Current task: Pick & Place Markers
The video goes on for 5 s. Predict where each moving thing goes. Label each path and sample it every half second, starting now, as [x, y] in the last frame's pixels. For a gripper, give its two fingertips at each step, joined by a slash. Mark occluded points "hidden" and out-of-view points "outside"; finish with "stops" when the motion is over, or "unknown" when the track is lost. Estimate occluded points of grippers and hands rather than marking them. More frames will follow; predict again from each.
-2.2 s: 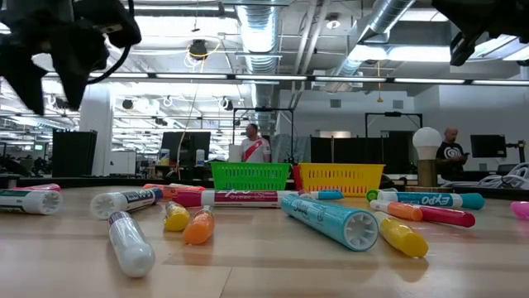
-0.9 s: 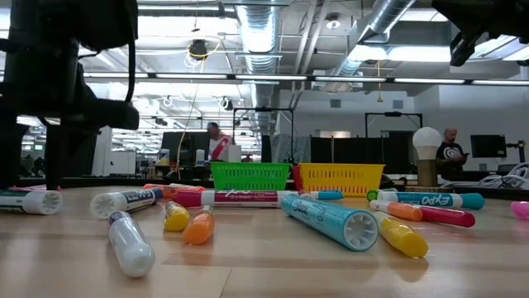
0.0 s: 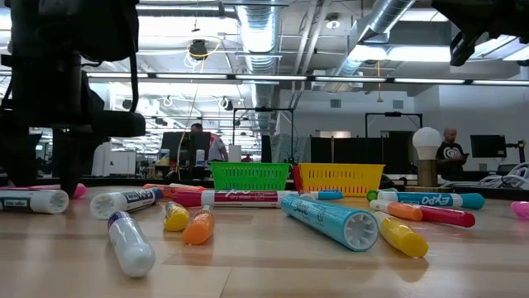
pink highlighter: [43, 191] [43, 192] [44, 189] [73, 151] [154, 71] [223, 9] [241, 19] [245, 12] stops
robot's left gripper: [32, 198]/[68, 198] [27, 202]/[62, 203] [42, 202]/[55, 203] [74, 164]/[85, 162] [179, 58]/[184, 50] [231, 21]/[234, 11] [249, 25]/[252, 15] [251, 15]/[253, 5] stops
robot's right gripper: [431, 4]/[431, 4] [431, 4]/[431, 4] [431, 4]/[431, 4] [431, 4]/[431, 4] [419, 15]/[419, 15] [386, 6]/[383, 13] outside/[336, 20] outside/[285, 11] outside/[255, 12] outside/[243, 19] outside/[243, 20]

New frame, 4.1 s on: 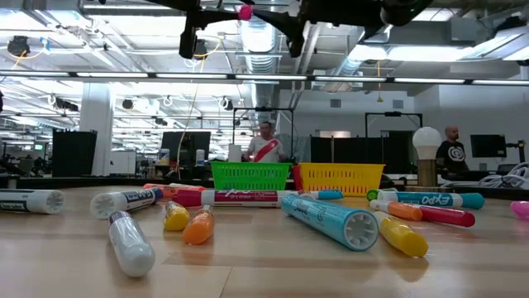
pink highlighter: [246, 12] [247, 12] [248, 11] [250, 11] [253, 12] [254, 12] [253, 16] [261, 37] [284, 70] [313, 103] [342, 136]
robot's left gripper: [251, 15]/[253, 5] [251, 15]/[253, 5] [251, 14]/[253, 4] [252, 13]/[254, 2] [256, 15]/[258, 4] [257, 15]/[259, 5] [256, 18]/[259, 4] [243, 26]/outside [219, 49]/[229, 22] [216, 52]/[226, 29] [207, 38]/[215, 17]
robot's right gripper: outside/[251, 10] outside/[243, 19] outside/[243, 21] outside/[243, 21] outside/[241, 20] outside/[241, 11] [242, 1]/[241, 9] [247, 21]/[247, 29] [275, 84]/[277, 89] [306, 108]/[308, 110] [316, 136]/[317, 137]

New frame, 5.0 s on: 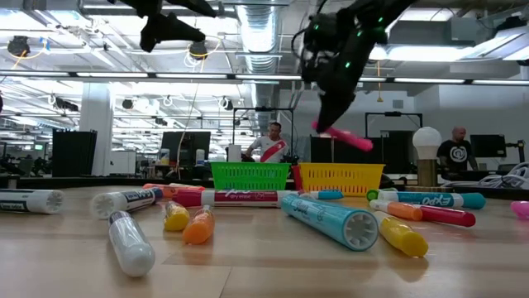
robot's left gripper: [207, 38]/[215, 17] [187, 61]/[196, 41] [172, 77]/[180, 57] [170, 80]/[178, 60] [171, 80]/[179, 59] [172, 77]/[177, 55] [173, 75]/[178, 52] [184, 70]/[190, 45] [223, 80]/[232, 58] [214, 130]/[228, 111] [191, 142]/[195, 133]
robot's right gripper: [316, 136]/[317, 137] [313, 164]/[314, 163] [313, 166]/[313, 165] [312, 166]/[313, 165] [311, 163]/[313, 163] [294, 106]/[297, 109] [305, 65]/[307, 69] [330, 62]/[333, 69] [354, 40]/[356, 48] [376, 31]/[377, 41] [380, 28]/[380, 38]

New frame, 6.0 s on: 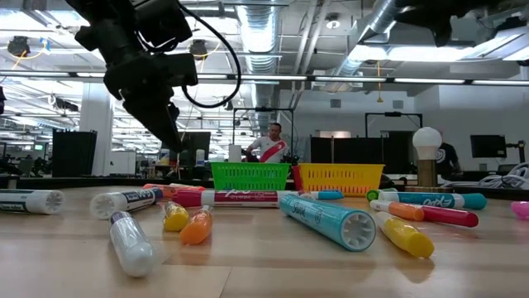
robot's left gripper: [182, 153]/[177, 148] [180, 156]/[176, 153] [180, 156]/[175, 153] [195, 139]/[190, 135] [185, 155]/[176, 152] [193, 176]/[181, 179] [189, 192]/[174, 197] [196, 190]/[184, 196] [202, 188]/[191, 194] [204, 188]/[193, 193] [206, 187]/[196, 192]
robot's right gripper: [393, 7]/[392, 19] outside/[384, 12] [391, 6]/[391, 18] [421, 3]/[418, 17] [416, 21]/[413, 34] [418, 16]/[414, 29] [419, 13]/[415, 26] [417, 20]/[413, 34] [414, 59]/[412, 70] [417, 79]/[416, 88] [417, 80]/[416, 88]

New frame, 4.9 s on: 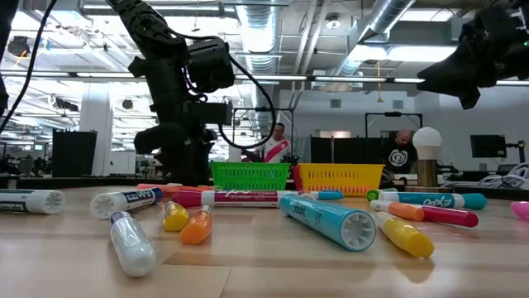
pale yellow highlighter: [194, 190] [188, 189] [189, 189] [207, 141] [233, 60] [247, 12] [246, 2] stops
robot's left gripper: [206, 187]/[196, 192] [202, 192]/[193, 194] [194, 197]/[191, 198] [204, 170]/[201, 171] [243, 59]/[244, 54] [256, 8]/outside outside stops
robot's right gripper: [417, 80]/[416, 89] [417, 78]/[416, 87] [417, 78]/[416, 87] [414, 60]/[413, 73] [409, 29]/[407, 43] [374, 13]/[370, 28] [312, 0]/[310, 29] outside/[259, 21] outside/[241, 12] outside/[242, 15] [242, 1]/[242, 9]

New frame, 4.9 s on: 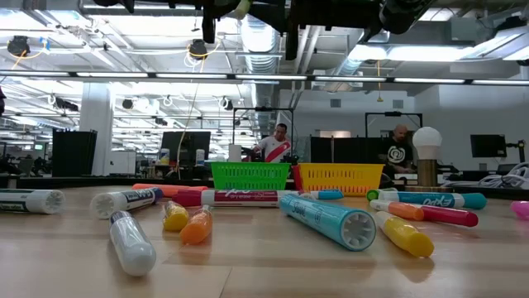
pale yellow highlighter: [246, 5] [246, 5] [245, 11] [253, 24] [275, 41] [305, 60] [328, 84] [341, 105] [339, 141] [332, 158] [333, 160]
robot's left gripper: outside outside [257, 0]/outside [236, 1]/outside [235, 19]/outside [236, 31]/[239, 8] [231, 51]/[235, 30] [234, 40]/[233, 17] [217, 42]/[214, 18] [206, 50]/[202, 26] [205, 49]/[202, 26]
robot's right gripper: [242, 1]/[242, 9] [242, 1]/[242, 9] [243, 4]/[243, 12] [244, 18]/[244, 25] [269, 50]/[271, 56] [305, 67]/[307, 71] [332, 96]/[334, 100] [345, 115]/[346, 117] [342, 150]/[343, 150] [341, 170]/[341, 169] [347, 169]/[346, 168]

